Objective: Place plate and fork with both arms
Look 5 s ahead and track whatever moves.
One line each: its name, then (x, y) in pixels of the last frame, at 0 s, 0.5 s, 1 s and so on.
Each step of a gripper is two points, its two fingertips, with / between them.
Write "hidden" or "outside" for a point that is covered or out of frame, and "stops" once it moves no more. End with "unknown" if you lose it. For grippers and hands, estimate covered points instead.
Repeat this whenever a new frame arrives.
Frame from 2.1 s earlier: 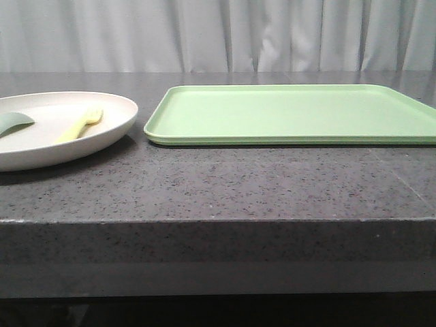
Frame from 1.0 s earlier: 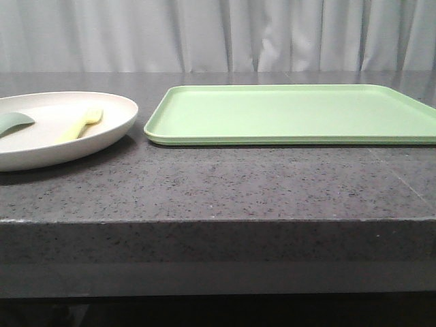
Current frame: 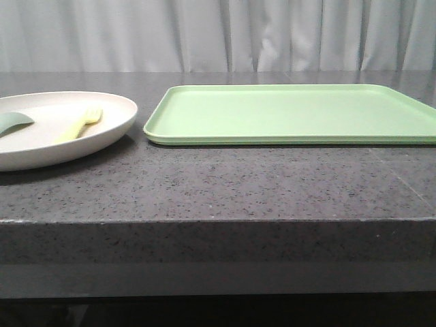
cream round plate: (41, 130) (41, 130) (41, 130) (41, 130) (41, 130) (41, 130) (41, 130) (38, 130) (32, 129) (37, 124) (52, 106)
yellow plastic fork: (78, 127) (78, 127) (78, 127) (78, 127) (78, 127) (78, 127) (78, 127) (76, 126) (70, 125) (74, 124) (90, 106)
grey-green spoon: (4, 125) (4, 125) (4, 125) (4, 125) (4, 125) (4, 125) (4, 125) (3, 125) (0, 124) (3, 118) (15, 101)

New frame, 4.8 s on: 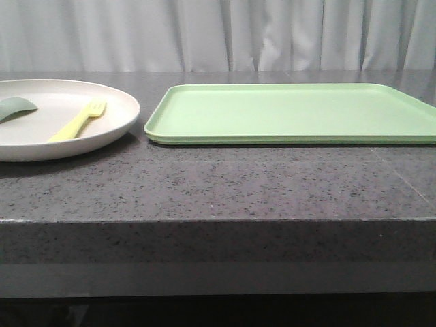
cream round plate: (42, 120) (69, 86) (198, 48) (253, 75) (297, 97) (297, 101) (297, 104) stops
yellow plastic fork: (78, 122) (108, 85) (235, 48) (284, 76) (324, 99) (323, 102) stops
grey-green spoon: (6, 112) (30, 86) (162, 50) (215, 77) (257, 99) (258, 101) stops
robot's left gripper: outside outside (115, 63)/(117, 62) (208, 92)/(210, 92) (224, 110)/(226, 109) (219, 112)/(232, 105) (215, 65)/(239, 52) (220, 45)/(220, 45) (120, 44)/(120, 44) outside outside

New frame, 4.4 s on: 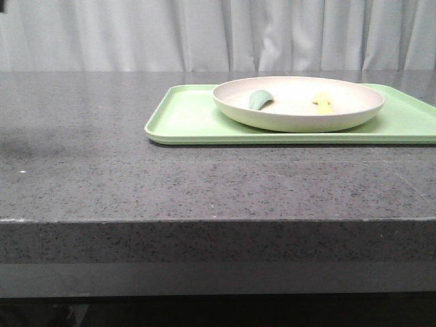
yellow plastic fork: (323, 106) (323, 106) (323, 106) (323, 106) (321, 105) (318, 105) (316, 105) (318, 101) (330, 78) (378, 55) (414, 83)
robot's right gripper: outside outside outside (327, 83)/(374, 90) (322, 109)/(363, 116) (320, 117)/(361, 123) (335, 121)/(348, 123) (335, 120)/(347, 122) (341, 95)/(348, 97) (402, 61)/(410, 61) outside

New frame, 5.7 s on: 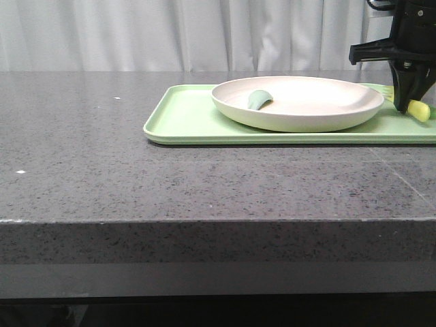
robot's right gripper: (429, 120)/outside (421, 112)/outside outside outside outside outside stops

